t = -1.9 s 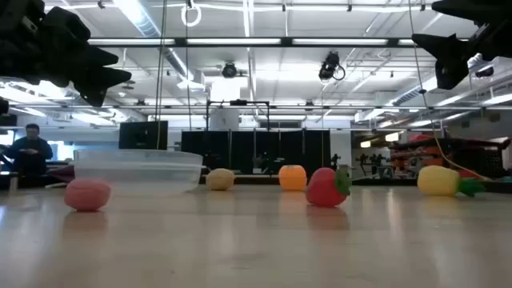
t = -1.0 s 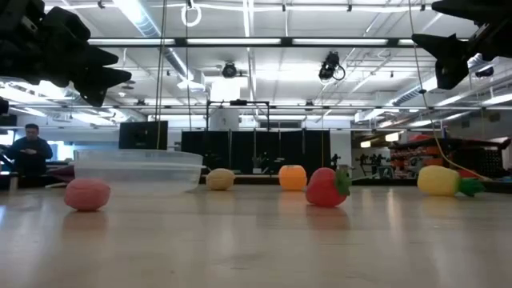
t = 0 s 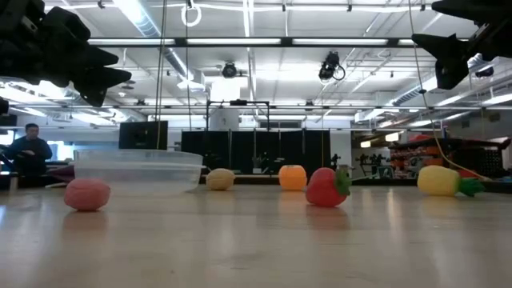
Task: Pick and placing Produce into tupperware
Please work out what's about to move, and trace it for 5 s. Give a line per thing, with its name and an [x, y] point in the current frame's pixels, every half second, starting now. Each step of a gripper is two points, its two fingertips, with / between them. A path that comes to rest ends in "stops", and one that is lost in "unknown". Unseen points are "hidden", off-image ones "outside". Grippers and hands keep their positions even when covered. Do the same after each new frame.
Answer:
robot's left gripper: [130, 77]/[118, 61] [130, 77]/[118, 61] [134, 77]/[123, 62] [128, 15]/outside outside [36, 75]/[27, 61] outside outside outside outside outside
robot's right gripper: [432, 8]/[412, 38] [432, 8]/[412, 38] [432, 8]/[412, 38] [432, 8]/[412, 38] [431, 7]/[411, 37] [431, 18]/[412, 49] [431, 19]/[412, 51] [431, 19]/[412, 51] [431, 20]/[412, 51] stops

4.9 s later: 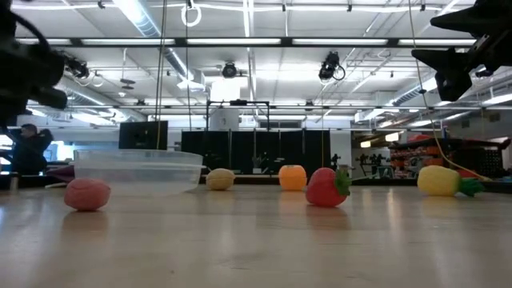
red toy apple: hidden hidden hidden hidden [134, 133] [150, 149] [171, 171] [166, 171] [162, 171] stops
robot's left gripper: outside outside outside outside [136, 119]/[114, 128] [169, 156]/[162, 160] [177, 159]/[171, 163] [175, 159]/[175, 163] [179, 109]/[180, 100] [126, 84]/[97, 63] [104, 155]/[75, 152]

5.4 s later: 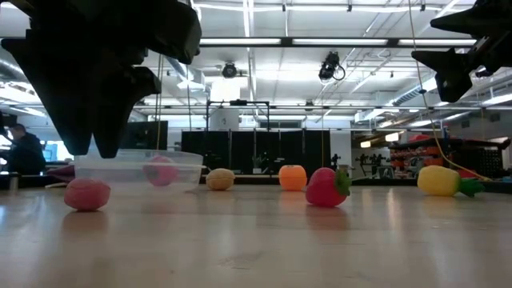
red toy apple: [161, 171] [161, 171] [161, 171] [161, 171] [161, 171] [161, 171] [161, 171] [160, 171] [160, 171] [160, 171] [173, 171]
pink toy peach: [87, 194] [94, 173] [101, 151] [108, 129] [149, 132] [165, 164] [174, 175] [179, 177] [179, 177] [179, 177] [194, 178]
clear plastic container: [138, 172] [138, 172] [138, 172] [138, 172] [138, 172] [138, 172] [138, 172] [138, 172] [138, 172] [138, 172] [150, 172]
robot's left gripper: [107, 156]/[79, 153] [103, 190]/[69, 197] [96, 203]/[68, 212] [113, 134]/[101, 138] [154, 141]/[148, 142] [168, 160]/[160, 160] [176, 161]/[167, 162] [179, 162]/[174, 163] [180, 162]/[175, 163] [179, 162]/[175, 163] [183, 160]/[176, 155]
robot's right gripper: [431, 25]/[412, 55] [431, 27]/[412, 56] [431, 29]/[412, 58] [431, 29]/[412, 58] [431, 33]/[412, 62] [430, 38]/[412, 64] [430, 36]/[412, 65] [418, 10]/[407, 39] [418, 70]/[420, 81] [435, 126]/[441, 128] [435, 137]/[440, 136]

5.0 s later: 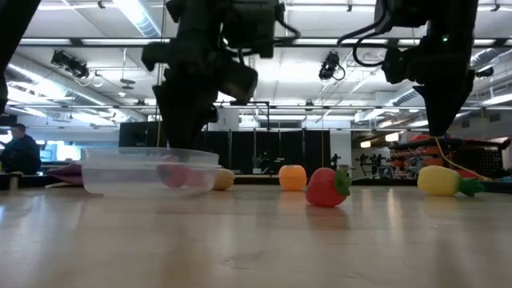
yellow toy pineapple: [449, 182] [449, 182] [449, 182] [449, 182] [453, 182] [445, 174] [311, 61] [246, 78] [181, 95] [185, 130] [167, 164]
robot's left gripper: [183, 160]/[176, 155] [183, 98]/[179, 87] [171, 57]/[163, 36] [129, 29]/outside [82, 6]/outside outside outside outside outside outside outside
robot's right gripper: [435, 137]/[440, 136] [457, 156]/[459, 151] [438, 160]/[441, 157] [436, 176]/[438, 168] [440, 189]/[443, 180] [429, 182]/[434, 176] [297, 48]/[302, 69] [216, 81]/[224, 95] [168, 81]/[179, 96] [174, 127]/[184, 135] [173, 158]/[186, 162]

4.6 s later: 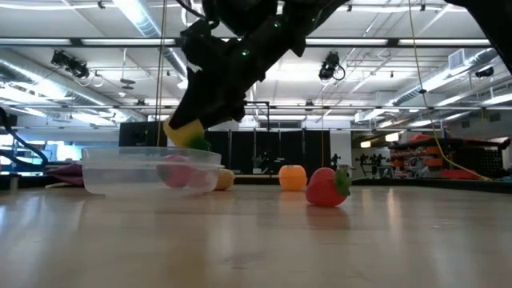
red toy apple: [174, 171] [175, 171] [178, 172] [178, 172] [178, 172] [178, 172] [178, 172] [178, 172] [178, 172] [217, 173] [226, 174]
pink toy peach: [194, 178] [194, 178] [194, 178] [194, 178] [194, 178] [194, 178] [194, 178] [194, 178] [194, 178] [224, 178] [231, 178]
yellow toy pineapple: [186, 134] [162, 172] [160, 172] [159, 172] [159, 172] [159, 172] [159, 172] [159, 172] [159, 172] [196, 173] [206, 173]
small reddish toy fruit: hidden hidden hidden hidden hidden hidden hidden hidden [24, 162] [137, 142] [200, 140]
clear plastic container: [151, 172] [151, 172] [151, 172] [151, 172] [151, 172] [151, 172] [151, 172] [151, 172] [151, 172] [199, 173] [210, 173]
robot's left gripper: outside outside outside outside outside outside outside outside outside [153, 144]/[152, 147] [209, 138]/[209, 139]
robot's right gripper: [172, 125]/[183, 133] [173, 154]/[186, 158] [227, 42]/[228, 56] outside outside outside/[345, 6] outside/[344, 11] stops

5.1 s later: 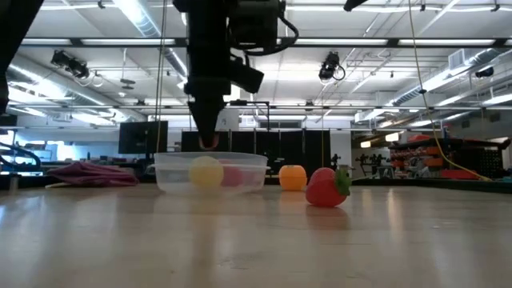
small reddish toy fruit: [209, 141] [230, 164] [243, 178] stops
robot's left gripper: [209, 145]/[209, 146] [223, 150]/[222, 151] [226, 149]/[230, 150] [282, 99]/[288, 86] [312, 33]/[316, 2] [313, 13]/outside [314, 15]/outside [313, 15]/outside [313, 15]/outside [313, 14]/outside [276, 34]/[279, 4]
robot's right gripper: outside/[345, 12] outside/[347, 13] [359, 38]/[363, 47] [446, 101]/[445, 110] outside outside outside outside outside outside outside

